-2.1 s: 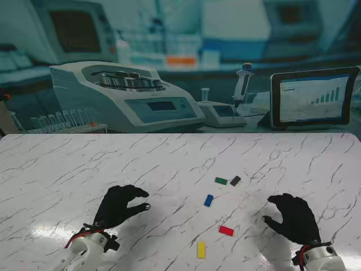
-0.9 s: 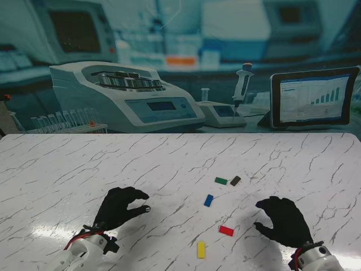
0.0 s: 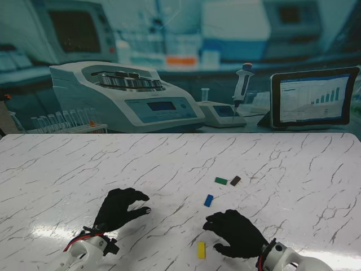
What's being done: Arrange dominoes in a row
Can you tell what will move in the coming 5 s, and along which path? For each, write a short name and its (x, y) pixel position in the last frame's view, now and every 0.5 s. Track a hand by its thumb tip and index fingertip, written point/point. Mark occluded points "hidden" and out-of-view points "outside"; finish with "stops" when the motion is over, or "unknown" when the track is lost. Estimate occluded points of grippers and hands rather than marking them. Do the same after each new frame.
right hand: (214, 246)/(204, 228) (209, 253)/(193, 241) (209, 255)/(197, 250) (208, 252)/(198, 248) (207, 250)/(200, 247) (208, 247)/(202, 245) (208, 246)/(201, 243) (207, 247)/(199, 245) stops

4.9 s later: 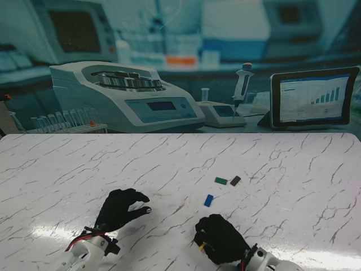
yellow domino: (202, 246) (202, 244) (203, 240) (202, 239) (201, 235) (200, 235) (193, 237) (185, 241) (180, 242) stops
right hand: (205, 247)/(200, 244) (204, 246)/(200, 242) (204, 242)/(201, 239) (204, 240)/(200, 236) (203, 237)/(200, 232) (202, 237)/(199, 232) (195, 239)/(192, 234) (187, 243)/(184, 239) (182, 244)/(179, 240) stops

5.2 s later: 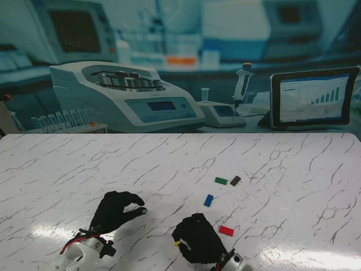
right hand: (180, 244)/(177, 241) (182, 247)/(179, 243) (183, 249)/(179, 243) (181, 249)/(180, 243) (180, 248)/(180, 242) (180, 246)/(180, 240) (179, 247)/(178, 238) (187, 243)/(185, 229) (208, 236)/(207, 220) (223, 236)/(223, 220) (226, 236)/(226, 222)

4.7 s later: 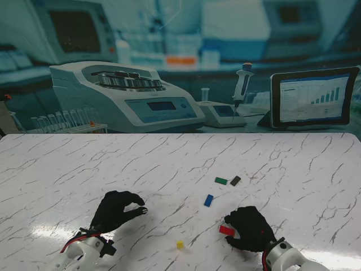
right hand: (226, 238)/(227, 222) (226, 234)/(225, 222) (226, 233)/(224, 223) (227, 233)/(225, 224) (228, 233)/(225, 226) (229, 233)/(227, 228) (229, 234)/(225, 227) (229, 234)/(226, 229) (229, 234)/(225, 229) (229, 232)/(225, 227) (229, 228)/(225, 224)

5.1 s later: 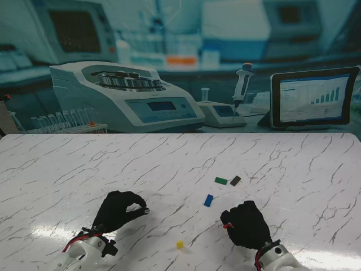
red domino: (227, 226) (225, 225) (217, 225) (200, 226) (189, 227) (184, 228) stops
right hand: (228, 228)/(225, 223) (226, 226)/(223, 221) (218, 226)/(215, 221) (201, 227)/(198, 222) (191, 229)/(188, 223) (186, 229)/(182, 224) (185, 230)/(181, 224) (185, 230)/(182, 225) (186, 231)/(183, 224) (189, 233)/(186, 221) (200, 227)/(198, 212)

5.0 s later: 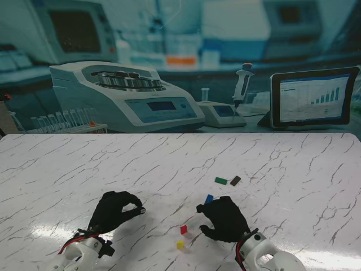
right hand: (200, 227)/(198, 212) (207, 216)/(201, 203) (212, 207)/(204, 195) (212, 205)/(204, 196) (212, 203)/(204, 197) (212, 204)/(206, 199) (213, 205)/(208, 201) (214, 207)/(211, 203) (214, 207)/(209, 203) stops

